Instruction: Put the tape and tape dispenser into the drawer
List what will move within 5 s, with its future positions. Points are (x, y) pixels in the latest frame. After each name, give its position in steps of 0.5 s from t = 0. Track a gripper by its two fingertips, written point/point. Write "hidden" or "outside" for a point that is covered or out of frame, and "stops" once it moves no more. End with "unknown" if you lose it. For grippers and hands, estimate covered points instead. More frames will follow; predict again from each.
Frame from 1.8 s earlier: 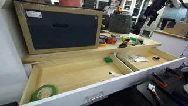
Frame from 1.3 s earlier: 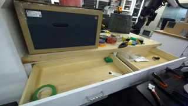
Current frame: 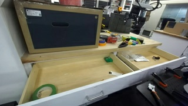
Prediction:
gripper: (134, 28)/(125, 25) (129, 30)/(120, 28) (126, 32)/(117, 30) (125, 32)/(116, 30) (123, 33)/(115, 31) (122, 34)/(114, 33) (121, 35)/(113, 34) (121, 37)/(113, 36) (122, 37)/(115, 35) (121, 39)/(114, 37) (118, 41)/(115, 40)

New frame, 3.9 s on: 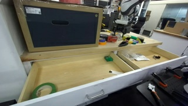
red tape dispenser with tape: (113, 39) (113, 39) (113, 39) (113, 38) (114, 37) (116, 35) (118, 33) (119, 34) (119, 37) (119, 39) (119, 43)
gripper: (122, 37)/(115, 36) (121, 38)/(115, 36) (119, 40)/(114, 39) (118, 41)/(116, 40) (119, 40)/(117, 40) (121, 37)/(119, 37) (123, 33)/(121, 33) (124, 34)/(122, 34) (123, 35)/(121, 36) (122, 38)/(120, 39) (121, 41)/(120, 42)

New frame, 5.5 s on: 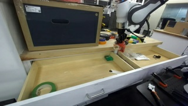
red tape dispenser with tape: (120, 47) (120, 51) (120, 55) (120, 59) (119, 63) (118, 64) (118, 65) (114, 68) (106, 70) (97, 71) (89, 71)
gripper: (122, 44)/(121, 45) (122, 47)/(121, 49) (121, 51)/(120, 52) (122, 55)/(121, 57) (120, 59)/(119, 61) (119, 60)/(118, 61) (119, 60)/(118, 62) (115, 65)/(114, 66) (108, 67)/(107, 68) (98, 67)/(97, 69) (92, 66)/(90, 68)

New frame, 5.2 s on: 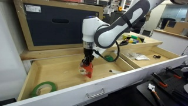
red tape dispenser with tape: (86, 70) (83, 71) (82, 73) (79, 73) (74, 73) (69, 72) (65, 72) (62, 74) (61, 75) stops
gripper: (89, 66)/(88, 67) (86, 68)/(84, 70) (85, 68)/(83, 70) (84, 68)/(82, 70) (78, 69)/(76, 70) (73, 67)/(71, 69) (70, 67)/(68, 69) (66, 68)/(64, 69) (66, 66)/(62, 69) (68, 62)/(59, 69) (72, 63)/(64, 70)

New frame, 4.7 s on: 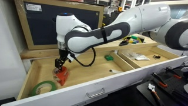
red tape dispenser with tape: (61, 75) (61, 75) (61, 75) (61, 75) (59, 75) (55, 75) (52, 75) (49, 74) stops
gripper: (69, 62)/(61, 69) (72, 61)/(65, 68) (78, 62)/(72, 69) (81, 67)/(77, 73) (74, 74)/(74, 76) (63, 74)/(63, 74) (57, 69)/(57, 69) (57, 69)/(57, 69) (70, 64)/(70, 64) (73, 64)/(73, 65) (74, 64)/(72, 66)

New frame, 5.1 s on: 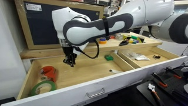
gripper: (74, 64)/(72, 66) (72, 60)/(67, 67) (66, 52)/(59, 60) (62, 41)/(52, 48) (62, 28)/(51, 33) (63, 13)/(50, 15) outside outside outside outside outside

